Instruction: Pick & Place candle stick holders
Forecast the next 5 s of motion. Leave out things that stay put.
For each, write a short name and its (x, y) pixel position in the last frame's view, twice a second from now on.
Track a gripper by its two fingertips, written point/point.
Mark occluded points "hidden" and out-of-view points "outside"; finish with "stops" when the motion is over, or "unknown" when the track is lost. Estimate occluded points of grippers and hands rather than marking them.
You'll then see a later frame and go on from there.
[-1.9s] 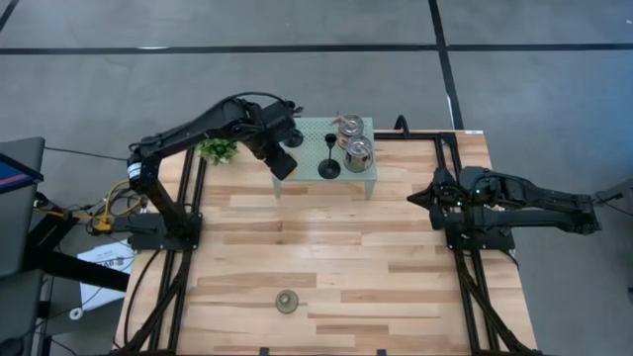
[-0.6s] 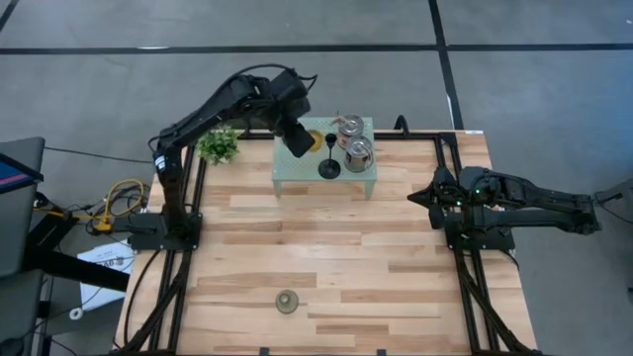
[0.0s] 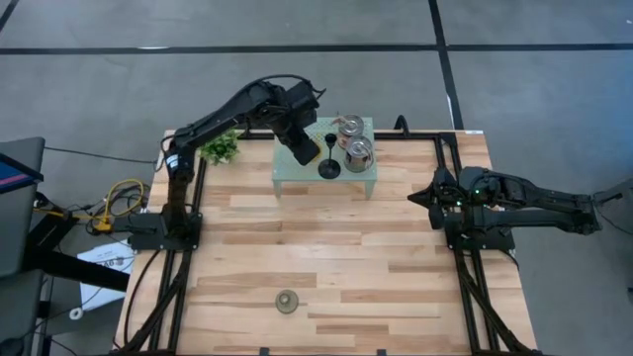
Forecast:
amber glass candle holder: (310, 146) hidden (309, 155) stops
robot's left gripper: (302, 145)/(304, 147) (303, 147)/(305, 148) (304, 150)/(306, 152) (305, 150)/(307, 153) (305, 147)/(308, 151) (305, 141)/(309, 146) (296, 129)/(300, 134) (292, 172)/(294, 178) (302, 217)/(302, 224) (301, 234)/(301, 241) (275, 252)/(276, 256)

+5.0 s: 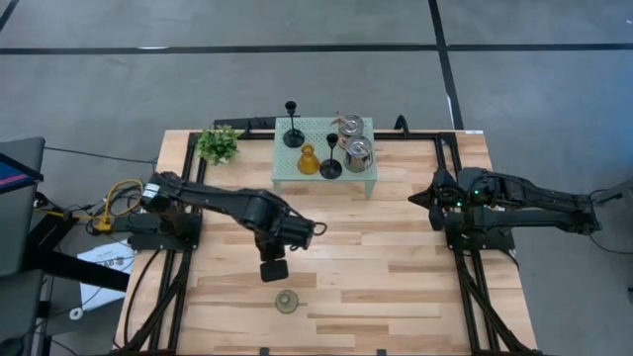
robot's left gripper: (275, 252)/(276, 256) (266, 258)/(266, 259) (278, 271)/(278, 271) (278, 282)/(279, 285) (286, 283)/(287, 287) (284, 297)/(284, 299) (287, 286)/(287, 287) (280, 287)/(280, 287) (281, 287)/(281, 287) (282, 281)/(284, 284) (277, 287)/(279, 296)

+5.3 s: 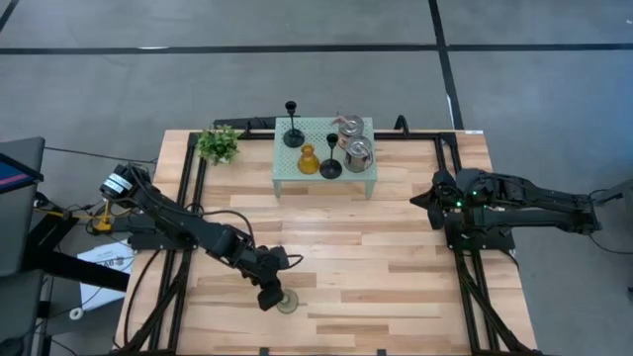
pale green glass candle holder: (287, 302) (288, 304) (291, 306) (285, 288) (281, 245) (280, 189) (284, 160) (285, 157) (284, 157) (284, 160) (285, 163)
robot's left gripper: (280, 286)/(283, 296) (282, 294)/(285, 303) (288, 298)/(288, 300) (287, 288)/(287, 289) (279, 238)/(281, 239) (277, 176)/(278, 177) (286, 157)/(287, 158) (282, 150)/(283, 150) (278, 154)/(279, 155) stops

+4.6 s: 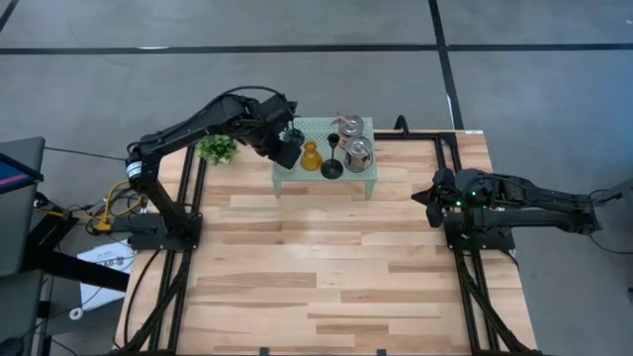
robot's left gripper: (280, 155)/(281, 156) (282, 156)/(284, 157) (280, 155)/(285, 158) (278, 148)/(284, 151) (273, 142)/(278, 145) (281, 172)/(281, 172) (283, 184)/(283, 184) (280, 184)/(280, 184) (284, 181)/(284, 181) (284, 175)/(284, 175) (284, 171)/(284, 171)

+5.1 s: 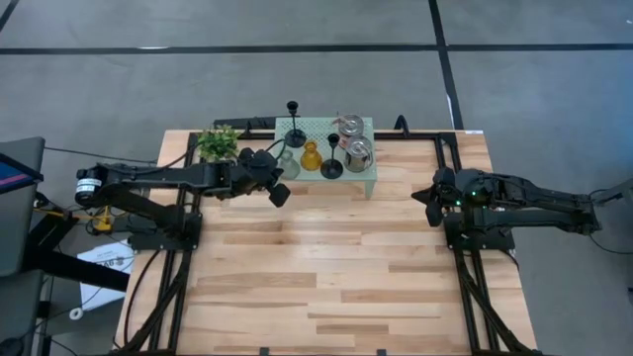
robot's left gripper: (284, 170)/(284, 170) (284, 166)/(284, 166) (288, 164)/(288, 164) (281, 176)/(281, 176) (275, 182)/(275, 182) (244, 187)/(244, 187) (217, 190)/(217, 190) (190, 186)/(190, 186) (222, 203)/(222, 203) (249, 213)/(249, 213) (253, 217)/(253, 217)
robot's right gripper: (411, 195)/(411, 195) (411, 195)/(411, 195) (411, 195)/(411, 195) (404, 197)/(404, 197) (408, 194)/(408, 194) (431, 188)/(431, 188) (460, 184)/(460, 184) (461, 182)/(461, 182) (452, 183)/(452, 183) (417, 194)/(417, 194) (399, 201)/(399, 201)

